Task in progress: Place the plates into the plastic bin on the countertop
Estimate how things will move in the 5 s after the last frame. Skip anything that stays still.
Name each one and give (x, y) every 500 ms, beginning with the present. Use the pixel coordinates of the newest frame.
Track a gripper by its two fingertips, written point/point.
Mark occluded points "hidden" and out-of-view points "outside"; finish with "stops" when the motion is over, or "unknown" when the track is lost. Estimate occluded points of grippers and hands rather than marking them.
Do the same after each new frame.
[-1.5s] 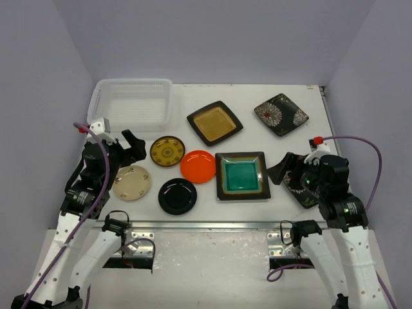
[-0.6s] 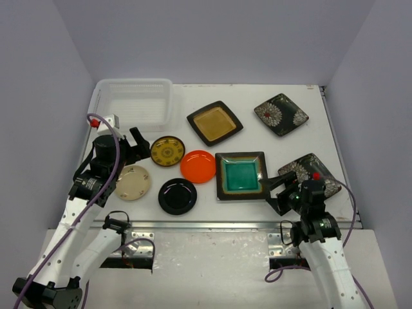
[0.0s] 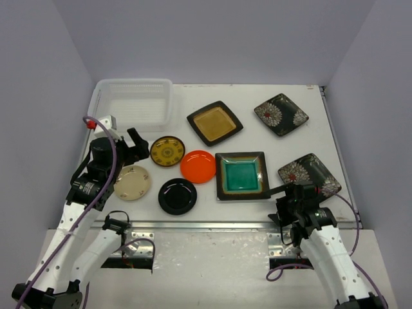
green square plate: (243, 176) (243, 174) (244, 172) (245, 171) (246, 168) (245, 160) (239, 154) (233, 150) (233, 145) (227, 144) (196, 131)
robot's left gripper: (122, 148)/(145, 143) (120, 148)/(144, 142) (120, 148)/(144, 142) (137, 151)/(158, 145) (184, 172)/(202, 169) (197, 166)/(214, 163) (203, 163)/(220, 159) (210, 158)/(220, 155) (215, 150)/(217, 150) (212, 148)/(213, 147) (189, 137)/(189, 136)
robot's right gripper: (263, 193)/(268, 214) (257, 191)/(258, 202) (259, 187)/(259, 187) (264, 186)/(264, 186) (265, 181)/(265, 181) (265, 174)/(265, 174) (259, 167)/(259, 167) (254, 164)/(254, 164) (255, 161)/(255, 161) (250, 156)/(250, 163) (243, 143)/(250, 157)

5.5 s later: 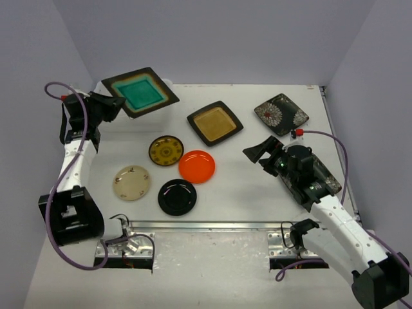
green square plate: (140, 93) (122, 79) (132, 96) (139, 97) (143, 106) stops
yellow square plate: (215, 123) (215, 123) (215, 123) (215, 123) (215, 123) (215, 123) (215, 123) (218, 128) (224, 133) (217, 146) (206, 132)
white plastic bin: (131, 104) (131, 104) (132, 103) (135, 100) (138, 101) stops
robot's left gripper: (123, 100)/(123, 99) (104, 78)/(104, 77) (117, 93)/(117, 92) (124, 93)/(125, 92) (114, 102)/(127, 94) (90, 91)/(102, 75) (111, 140)/(123, 128) (122, 136)/(137, 128) (168, 128)/(182, 126) (183, 132)/(194, 133) (194, 135)/(194, 135)
robot's right gripper: (245, 150)/(258, 160) (240, 158)/(257, 159) (240, 163)/(257, 161) (239, 162)/(256, 160) (235, 165)/(251, 165) (229, 149)/(245, 157) (223, 128)/(229, 137) (230, 137)/(230, 137) (244, 136)/(244, 136) (237, 142)/(237, 142) (232, 136)/(233, 138)

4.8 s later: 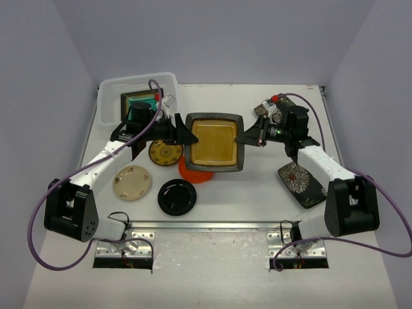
yellow square plate: (214, 142) (196, 119) (144, 75) (136, 86) (139, 101) (139, 105) stops
robot's left gripper: (190, 138)/(196, 139) (188, 129)/(188, 129) (126, 67)/(126, 66) (123, 92)/(124, 91) (124, 101)/(125, 100) (121, 103)/(130, 99) (119, 104)/(136, 97) (120, 85)/(137, 77) (123, 103)/(142, 93) (127, 134)/(145, 124) (125, 149)/(145, 142)
robot's right gripper: (235, 139)/(235, 139) (233, 134)/(235, 138) (242, 135)/(255, 140) (250, 147)/(265, 147) (248, 149)/(263, 150) (247, 149)/(262, 150) (247, 149)/(262, 150) (247, 148)/(262, 151) (252, 142)/(269, 149) (277, 124)/(289, 140) (284, 124)/(293, 139)

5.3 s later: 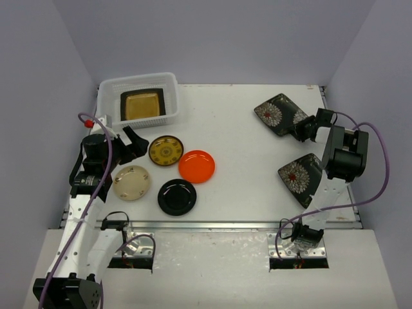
black floral square plate: (281, 115) (273, 121) (238, 125) (209, 147) (209, 142) (177, 122) (133, 95) (135, 99) (140, 103) stops
robot's left gripper: (126, 148)/(147, 142) (134, 148)/(154, 144) (163, 133)/(182, 132) (176, 136)/(190, 137) (189, 138)/(190, 138) (160, 106)/(160, 106) (113, 85)/(113, 85) (120, 96)/(120, 96) (120, 100)/(129, 95) (118, 100)/(135, 93) (116, 68)/(137, 60)
robot's right gripper: (289, 127)/(291, 131) (282, 134)/(282, 134) (252, 138)/(252, 138) (230, 152)/(230, 152) (229, 147)/(229, 148) (230, 136)/(238, 143) (240, 146)/(253, 149) (240, 152)/(253, 156) (241, 153)/(254, 157) (241, 153)/(254, 156) (245, 153)/(261, 157)

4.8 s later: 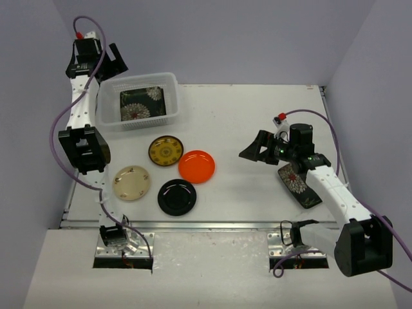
black floral square plate: (310, 180) (310, 180) (310, 180) (310, 180) (310, 181) (302, 183) (264, 132) (200, 96) (133, 86) (141, 101) (140, 102)
robot's left gripper: (106, 75)/(126, 68) (197, 104)/(214, 105) (270, 162)/(283, 167) (286, 161)/(295, 164) (287, 167)/(290, 168) (282, 170)/(282, 170) (248, 121)/(249, 121) (169, 88)/(169, 87) (114, 93)/(115, 92) (122, 107)/(122, 106) (119, 108)/(122, 101)
robot's right gripper: (241, 154)/(254, 157) (259, 155)/(278, 157) (283, 163)/(305, 164) (278, 173)/(299, 173) (278, 174)/(299, 173) (278, 174)/(299, 173) (277, 171)/(298, 170) (271, 166)/(291, 166) (266, 162)/(285, 162) (264, 163)/(283, 163) (261, 163)/(280, 163)

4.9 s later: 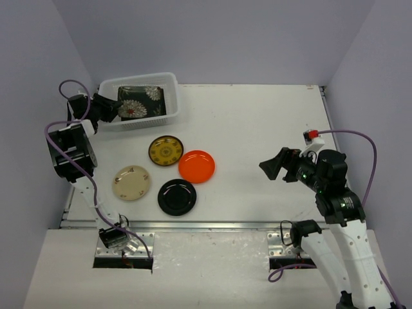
orange round plate: (196, 167) (196, 167) (196, 167) (196, 164) (204, 162) (207, 165) (205, 159) (166, 115) (144, 99) (142, 102) (142, 102)
robot's left gripper: (120, 108)/(122, 103) (106, 103)/(116, 87) (105, 102)/(120, 89) (122, 147)/(139, 139) (154, 153)/(168, 148) (184, 161)/(188, 160) (192, 159)/(192, 159) (160, 114)/(160, 114) (117, 88)/(117, 88) (120, 107)/(133, 93) (105, 116)/(119, 99)
robot's right gripper: (262, 163)/(280, 163) (254, 163)/(271, 164) (222, 169)/(236, 174) (210, 160)/(212, 161) (224, 161)/(224, 161) (223, 158)/(223, 158) (221, 157)/(221, 157) (231, 150)/(246, 154) (236, 170)/(251, 171) (220, 186)/(233, 186) (191, 186)/(199, 186)

